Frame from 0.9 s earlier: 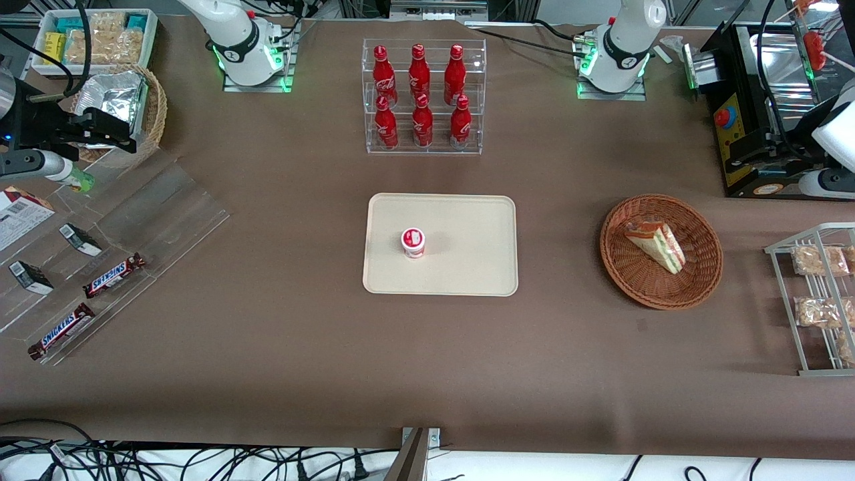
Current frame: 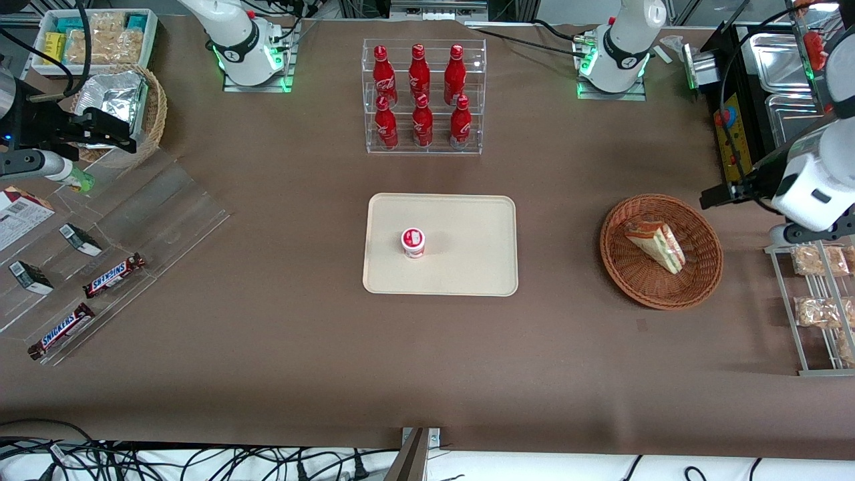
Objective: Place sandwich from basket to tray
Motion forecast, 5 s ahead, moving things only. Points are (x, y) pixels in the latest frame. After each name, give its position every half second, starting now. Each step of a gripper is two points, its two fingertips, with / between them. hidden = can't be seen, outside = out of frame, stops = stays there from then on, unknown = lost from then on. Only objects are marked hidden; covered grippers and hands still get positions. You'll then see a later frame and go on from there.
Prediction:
wrapped triangular sandwich: (657, 246) (657, 246) (657, 246) (657, 246) (657, 246) (658, 247) (653, 247) (640, 245) (627, 242) (556, 232) (503, 230)
gripper: (704, 203)/(753, 194) (682, 235)/(721, 217) (663, 247)/(693, 225) (657, 247)/(682, 224) (650, 250)/(674, 227) (651, 249)/(670, 230) (658, 248)/(666, 239) (676, 243)/(683, 239) (636, 240)/(644, 238) (550, 211)/(559, 212) (497, 213)/(505, 213)

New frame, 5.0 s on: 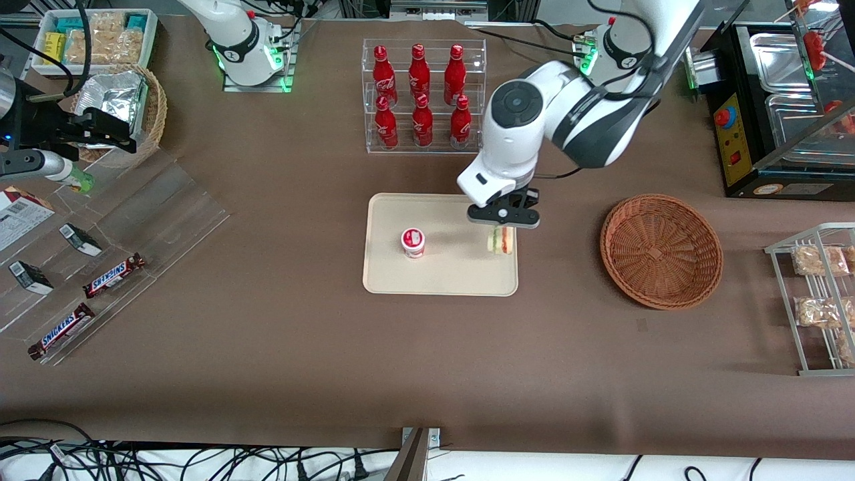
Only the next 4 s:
wrapped triangular sandwich: (501, 230) (489, 239) stops
gripper: (496, 214)/(504, 214) (484, 230)/(491, 231) (481, 231)/(488, 231) (479, 230)/(489, 230) (464, 235)/(497, 232) (484, 258)/(523, 247) (560, 273)/(599, 251) (610, 247)/(654, 228) (683, 205)/(735, 195)

